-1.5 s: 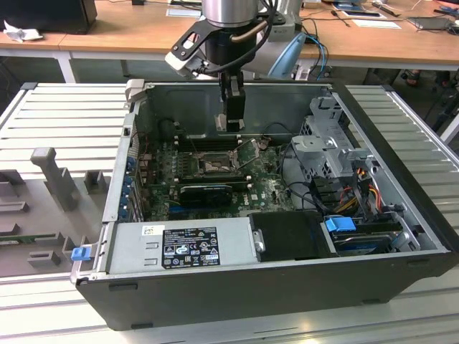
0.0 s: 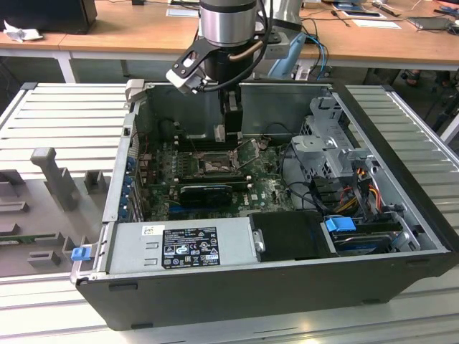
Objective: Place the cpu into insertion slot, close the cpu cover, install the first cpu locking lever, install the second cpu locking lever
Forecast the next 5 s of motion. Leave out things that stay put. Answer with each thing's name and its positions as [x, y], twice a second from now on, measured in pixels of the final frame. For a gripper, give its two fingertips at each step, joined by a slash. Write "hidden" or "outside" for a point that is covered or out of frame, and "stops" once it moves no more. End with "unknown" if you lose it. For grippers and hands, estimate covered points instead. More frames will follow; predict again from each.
silver square CPU: [227, 133] [227, 136] [226, 139] [226, 143] [225, 146] [225, 147] [224, 149] [224, 150] stops
gripper: [231, 143]/[229, 128] [231, 145]/[228, 130] [230, 148]/[228, 133] [230, 150]/[228, 135] [229, 154]/[227, 139] [228, 158]/[226, 143] [228, 159]/[226, 144] [226, 161]/[224, 146] stops

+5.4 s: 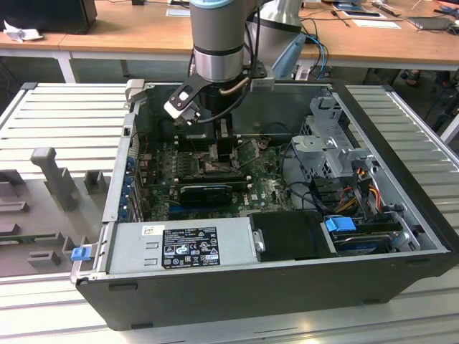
silver square CPU: [222, 153] [221, 154] [221, 155] [220, 156] [218, 157] [217, 158] stops
gripper: [224, 161]/[222, 147] [223, 164]/[221, 149] [223, 165]/[221, 150] [222, 166]/[221, 151] [220, 167]/[219, 152] [218, 168]/[217, 154] stops

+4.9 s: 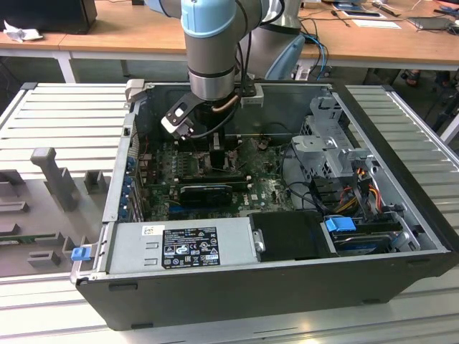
gripper: [218, 171]/[217, 156] [218, 171]/[217, 155] [218, 169]/[217, 153] [218, 165]/[217, 158] [218, 161]/[218, 161] [218, 160]/[218, 160] [221, 160]/[221, 160] [222, 160]/[222, 160] [222, 158]/[222, 158] stops

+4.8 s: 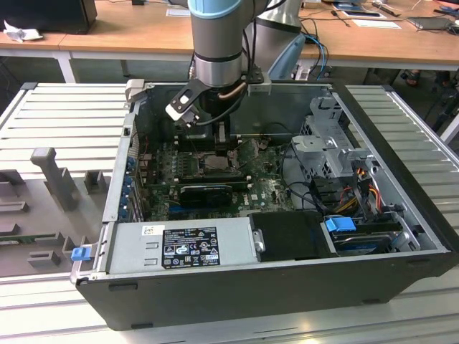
gripper: [222, 156]/[222, 156] [222, 155]/[222, 155] [222, 155]/[222, 155] [222, 155]/[222, 155] [223, 152]/[223, 152] [223, 148]/[223, 148] [224, 145]/[224, 145] [226, 145]/[226, 145] [228, 144]/[228, 144] [230, 143]/[230, 143] [233, 143]/[233, 143]

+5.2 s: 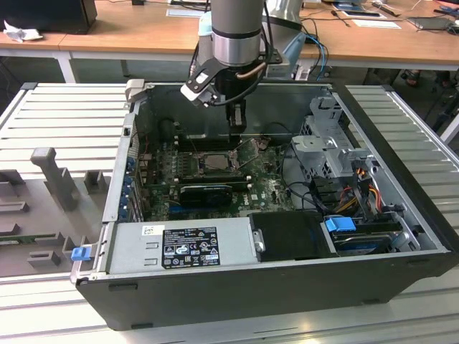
gripper: [234, 143]/[234, 143] [236, 142]/[236, 142] [237, 140]/[237, 140] [239, 139]/[239, 138] [242, 137]/[242, 137] [248, 137]/[248, 137] [254, 137]/[253, 136] [256, 137]/[256, 136] [260, 137]/[260, 136] stops

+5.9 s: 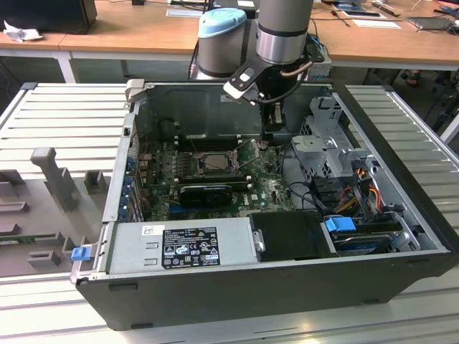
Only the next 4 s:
gripper: [266, 140]/[266, 140] [268, 146]/[268, 146] [265, 148]/[265, 147] [264, 147]/[264, 147] [259, 148]/[259, 147] [258, 148]/[258, 147] stops

